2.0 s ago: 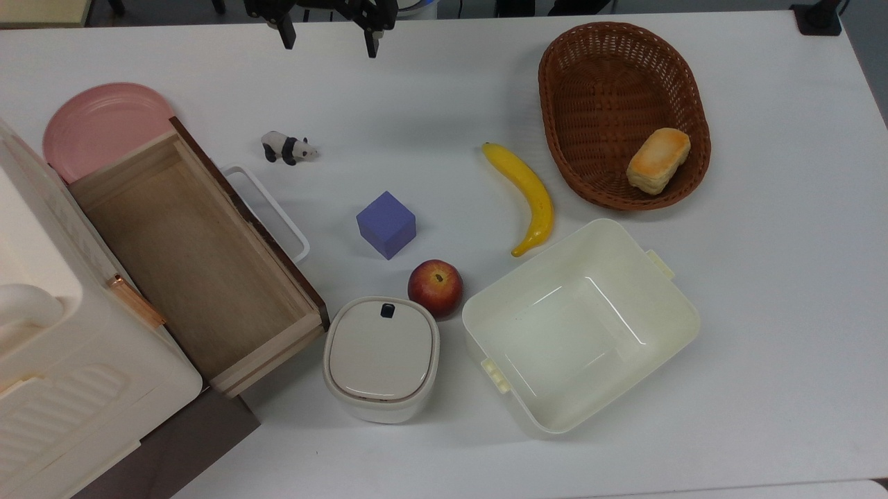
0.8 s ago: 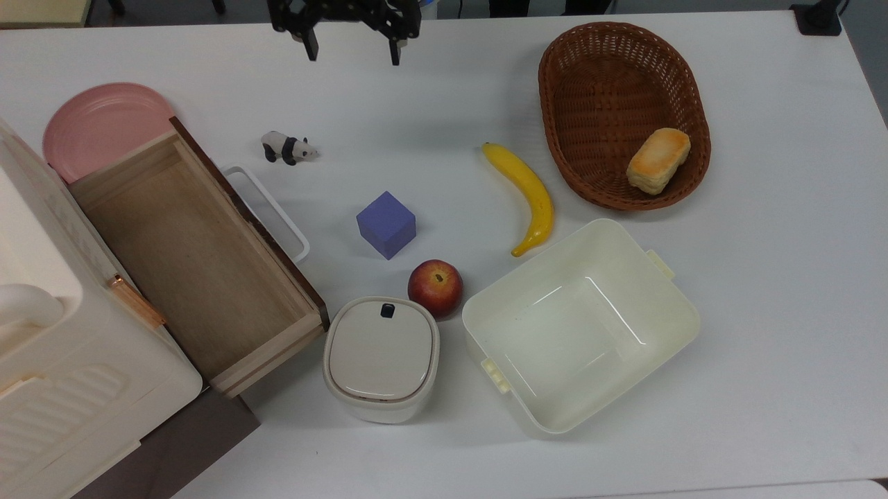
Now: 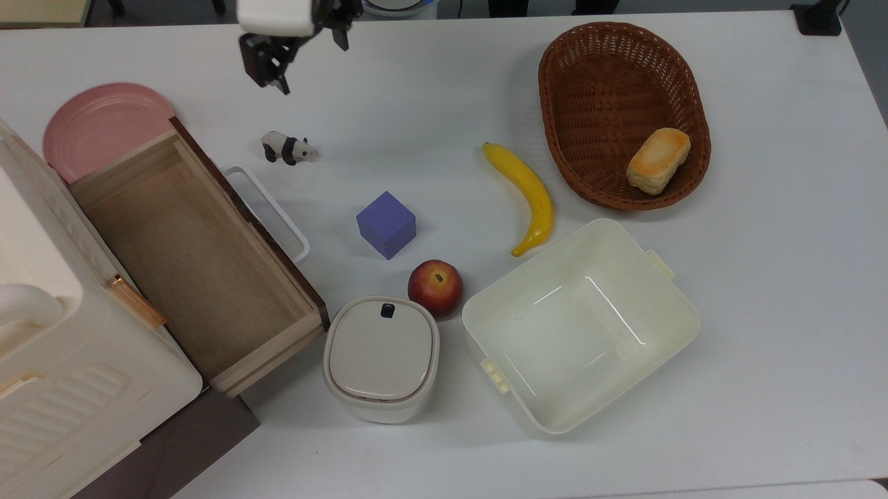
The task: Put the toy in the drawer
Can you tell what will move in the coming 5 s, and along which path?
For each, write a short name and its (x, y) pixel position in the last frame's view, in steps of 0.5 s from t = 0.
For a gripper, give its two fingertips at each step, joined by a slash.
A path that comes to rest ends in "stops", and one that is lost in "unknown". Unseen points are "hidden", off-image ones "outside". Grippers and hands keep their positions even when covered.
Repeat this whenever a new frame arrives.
toy panda: (289, 148) (289, 148) (289, 148) (289, 148) (289, 148) (289, 148) hidden hidden hidden (284, 155) (295, 165)
gripper: (284, 86)/(339, 47) (297, 108)/(343, 68) (261, 139)/(305, 100) (258, 145)/(302, 106) (249, 155)/(292, 117) (256, 158)/(297, 121) (262, 157)/(301, 120) (263, 154)/(296, 121) (273, 146)/(286, 133) (271, 149)/(285, 136) (279, 162)/(294, 149)

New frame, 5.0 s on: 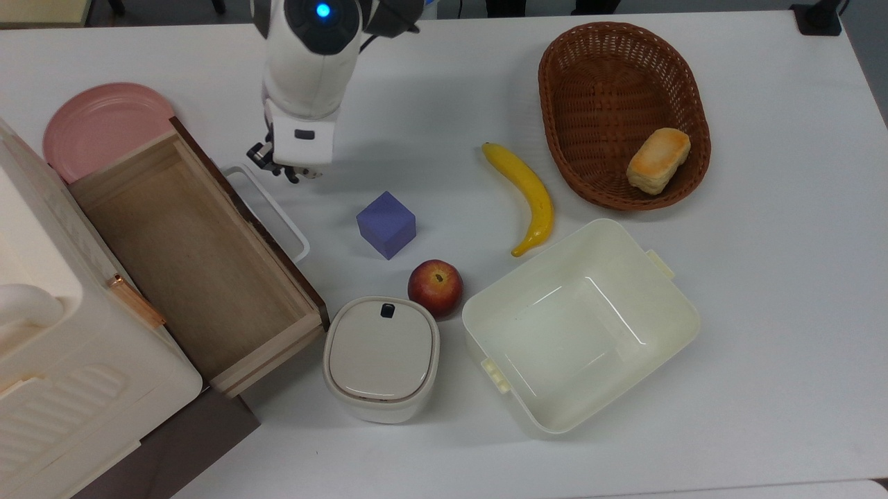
toy panda: (293, 165) (326, 173) (281, 166) (237, 159) (181, 152) (139, 160) (148, 194) (160, 217) stops
gripper: (277, 161)/(292, 149) (314, 169)/(332, 158) (262, 160)/(285, 152) (220, 152)/(246, 145) (162, 145)/(191, 140) (117, 150)/(146, 148) (133, 178)/(160, 175) (115, 177)/(178, 170) (169, 165)/(249, 164) (303, 120)/(382, 128) (320, 63)/(398, 75)

